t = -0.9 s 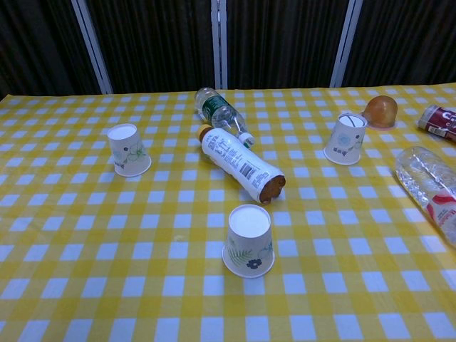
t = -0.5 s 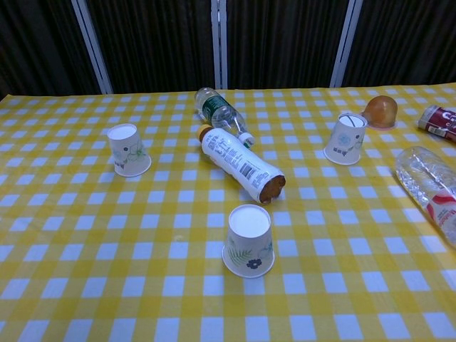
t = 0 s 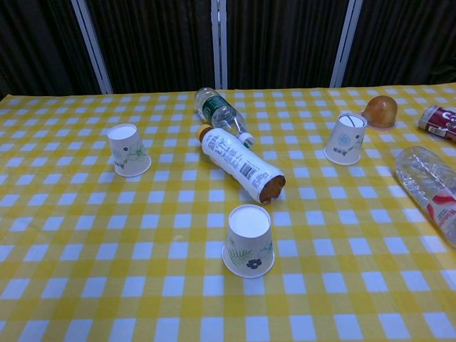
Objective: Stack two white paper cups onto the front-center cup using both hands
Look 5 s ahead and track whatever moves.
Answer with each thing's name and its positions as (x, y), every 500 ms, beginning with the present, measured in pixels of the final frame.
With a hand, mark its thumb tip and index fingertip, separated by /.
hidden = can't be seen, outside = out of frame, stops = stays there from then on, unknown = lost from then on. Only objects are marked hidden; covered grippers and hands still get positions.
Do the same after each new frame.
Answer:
white paper cup with black line: (346, 139) (346, 139) (345, 137) (331, 122) (307, 143) (270, 199) (251, 198) (249, 222) (249, 235) stops
right robot hand: outside (368, 133)/(343, 85) (351, 132)/(338, 110) (339, 117)/(327, 95) (324, 137)/(294, 110) (289, 197)/(247, 168) (268, 197)/(227, 168) (299, 196)/(225, 137) (376, 160)/(297, 73) outside outside

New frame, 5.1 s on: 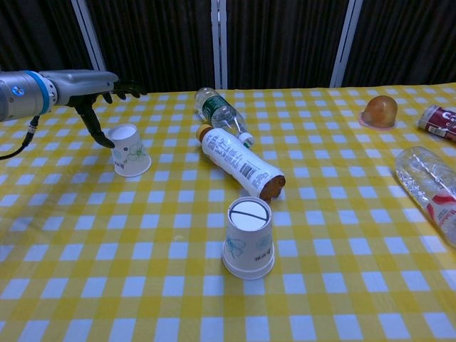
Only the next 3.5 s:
white paper cup with green flower: (129, 150) (127, 150) (144, 148) (192, 144) (230, 174) (246, 192) (240, 213) (243, 231)
left robot hand: (113, 146)/(145, 93) (117, 150)/(140, 119) (129, 148)/(148, 120) (169, 145)/(195, 109) (204, 172)/(241, 135) (220, 190)/(261, 155) (216, 211)/(259, 181) (207, 194)/(282, 128)

